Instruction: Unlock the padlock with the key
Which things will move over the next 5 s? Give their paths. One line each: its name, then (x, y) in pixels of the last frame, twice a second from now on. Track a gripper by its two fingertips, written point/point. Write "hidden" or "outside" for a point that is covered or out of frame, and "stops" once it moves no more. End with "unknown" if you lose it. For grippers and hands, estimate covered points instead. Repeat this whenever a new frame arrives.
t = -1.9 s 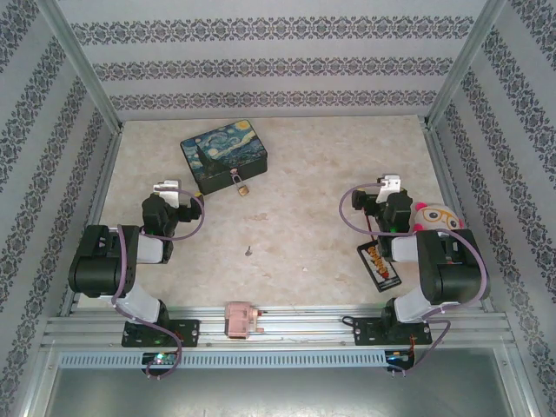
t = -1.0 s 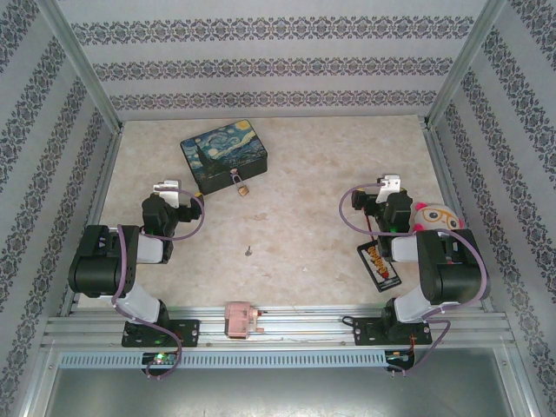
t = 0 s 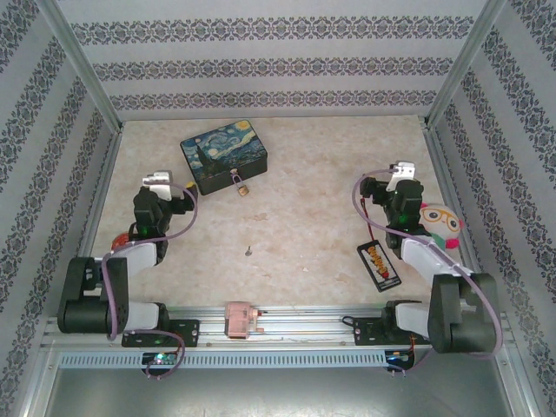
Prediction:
Starry Night tin box: (224, 156) (224, 156) (224, 156) (224, 156) (227, 158) (239, 174) (246, 191) stops
brass padlock: (241, 186) (241, 186) (241, 186) (241, 186) (242, 187) (255, 206) (266, 223) (266, 223) hidden hidden hidden
robot's left gripper: (160, 183)/(190, 184) (156, 182)/(183, 174) (168, 168)/(191, 154) (180, 170)/(199, 156) (193, 172)/(204, 164) (209, 186)/(217, 182) (212, 209)/(223, 202) (208, 212)/(227, 198) (183, 209)/(207, 192) (167, 223)/(191, 204) (167, 224)/(190, 205)
robot's right gripper: (370, 175)/(401, 179) (348, 171)/(378, 175) (297, 154)/(324, 156) (267, 139)/(287, 142) (255, 150)/(266, 152) (272, 168)/(282, 170) (278, 187)/(289, 189) (287, 188)/(306, 188) (268, 231)/(284, 226) (249, 249)/(265, 243) (246, 249)/(262, 242)

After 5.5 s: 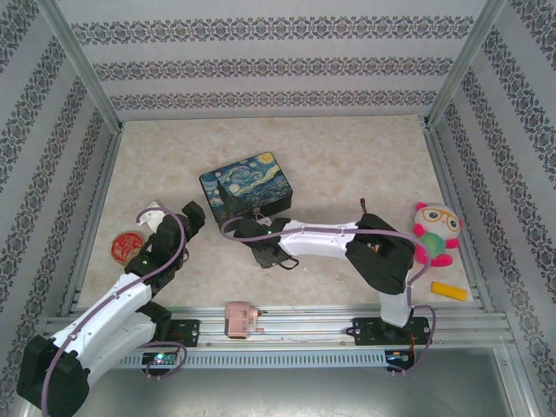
robot's left gripper: (169, 225)/(192, 207) (171, 225)/(194, 207) (173, 225)/(197, 208) (174, 226)/(198, 208) (175, 226)/(199, 208) (175, 226)/(199, 208) (180, 219)/(204, 203) (198, 208)/(224, 202) (247, 211)/(259, 213) (260, 207)/(268, 209) (265, 207)/(270, 208)
robot's right gripper: (268, 257)/(278, 253) (274, 253)/(285, 250) (272, 262)/(282, 259) (272, 261)/(280, 259) (267, 261)/(275, 259) (267, 261)/(273, 259) (273, 252)/(273, 252) (274, 226)/(274, 226) (276, 215)/(276, 214) stops

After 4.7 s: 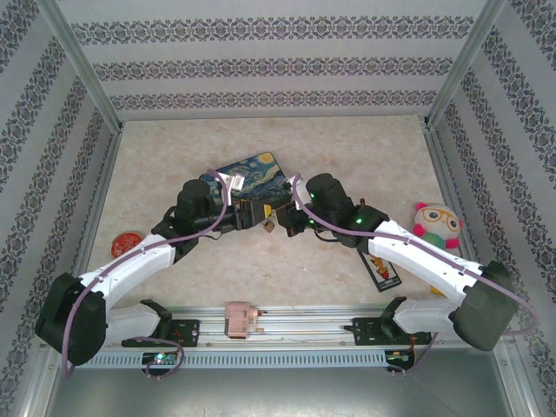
small metal key: (272, 211) (271, 210) (271, 210) (272, 210) (273, 204) (280, 211) (284, 215) (285, 214) (284, 214) (284, 212) (291, 207)
robot's left gripper: (263, 207)/(271, 209) (265, 207)/(270, 208) (266, 207)/(269, 208) (268, 207)/(268, 207) (268, 200)/(268, 200) (282, 213)/(282, 213) (282, 215)/(282, 215) (283, 213)/(283, 213) (283, 213)/(283, 213) (279, 204)/(283, 214) (254, 186)/(275, 200)
robot's right gripper: (276, 213)/(276, 213) (274, 213)/(274, 213) (274, 210)/(274, 210) (275, 209)/(275, 209) (299, 204)/(308, 203) (287, 204)/(290, 201) (289, 210)/(290, 207) (287, 214)/(288, 210) (284, 215)/(285, 213) (285, 215)/(285, 214) (296, 206)/(296, 206)

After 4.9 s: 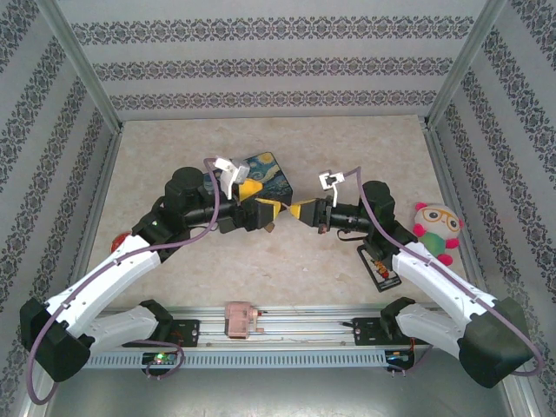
small metal key: (286, 207) (309, 209) (322, 221) (324, 220) (326, 219) (326, 218) (326, 216) (327, 213) (327, 213) (324, 214) (304, 231)
robot's left gripper: (263, 187)/(280, 205) (250, 202)/(279, 206) (246, 228)/(277, 224) (245, 223)/(273, 216) (247, 223)/(270, 217) (242, 233)/(263, 229) (250, 227)/(267, 225) (249, 223)/(262, 221) (249, 225)/(261, 224) (254, 225)/(262, 224) (265, 224)/(272, 222)
robot's right gripper: (291, 208)/(291, 208) (313, 211)/(313, 211) (325, 222)/(325, 222) (329, 222)/(329, 222) (329, 221)/(330, 221) (329, 220)/(329, 220) (330, 217)/(330, 217) (330, 215)/(330, 215) (330, 214)/(330, 215) (328, 215)/(328, 216) (305, 234)/(305, 234)

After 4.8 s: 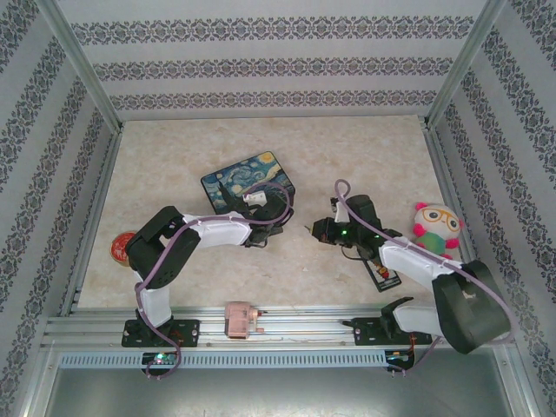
small metal key: (308, 228) (298, 235) (299, 232) (291, 226) (290, 225) (291, 227) (291, 228) (290, 227) (289, 225) stops
robot's left gripper: (263, 225)/(270, 223) (269, 223)/(276, 219) (278, 219)/(283, 215) (279, 218)/(283, 214) stops
robot's right gripper: (311, 229)/(312, 229) (301, 239)/(302, 239) (303, 235)/(303, 235) (296, 229)/(297, 229) (295, 228)/(295, 228) (292, 227)/(293, 227) (296, 234)/(297, 234) (295, 230)/(295, 230) (293, 227)/(293, 227) stops

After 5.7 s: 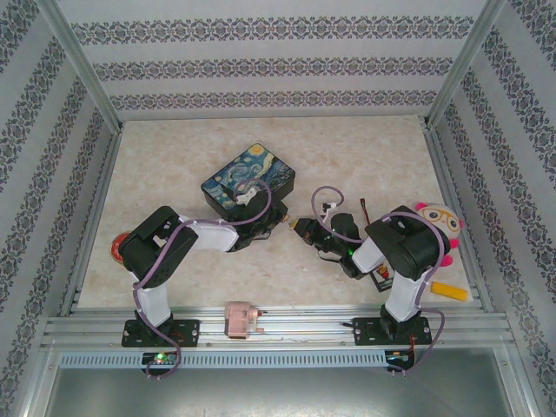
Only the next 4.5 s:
robot's left gripper: (280, 213)/(283, 209) (279, 212)/(283, 208) (284, 213)/(288, 209) (284, 214)/(285, 212) (282, 220)/(283, 219) (280, 226)/(281, 225) stops

